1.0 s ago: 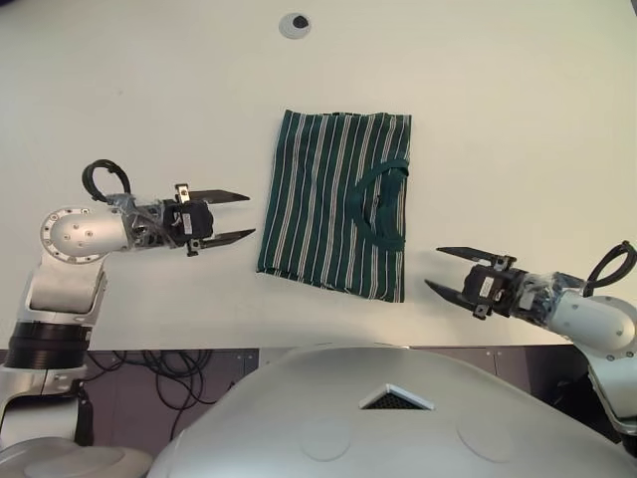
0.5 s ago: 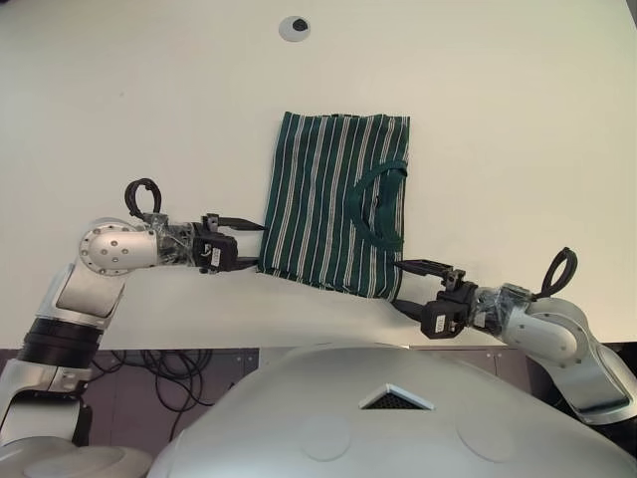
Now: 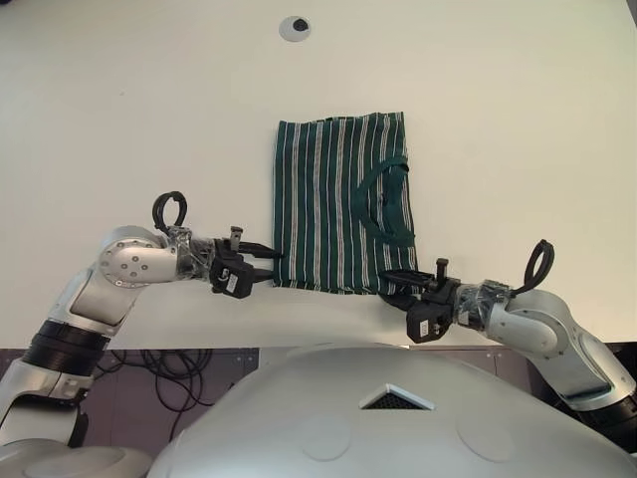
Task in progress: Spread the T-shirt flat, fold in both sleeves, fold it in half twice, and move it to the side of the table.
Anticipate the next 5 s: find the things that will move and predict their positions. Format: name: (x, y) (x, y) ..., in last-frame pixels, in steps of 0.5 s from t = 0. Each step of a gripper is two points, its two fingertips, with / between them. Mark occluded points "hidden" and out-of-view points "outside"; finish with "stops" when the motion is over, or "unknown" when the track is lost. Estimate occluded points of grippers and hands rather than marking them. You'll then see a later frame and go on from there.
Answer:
green striped T-shirt: (343, 205) (343, 231) (343, 234) (343, 202) (340, 172) (346, 153) (350, 148) (357, 146) (391, 134) (535, 162) (538, 165)
left gripper: (284, 255)/(277, 275) (282, 287)/(279, 298) (282, 271)/(280, 278) (282, 191)/(281, 199) (285, 138)/(285, 145) (265, 83)/(264, 91) (259, 63)/(266, 68) (255, 56)/(265, 59) (241, 46)/(244, 50) (212, 60)/(216, 64) (211, 85)/(214, 87)
right gripper: (378, 275)/(379, 295) (384, 304)/(384, 316) (390, 284)/(389, 291) (394, 198)/(394, 206) (384, 145)/(383, 154) (390, 119)/(389, 127) (414, 88)/(403, 97) (381, 90)/(371, 103) (373, 123)/(373, 128) (524, 145)/(521, 150) (595, 86)/(592, 89)

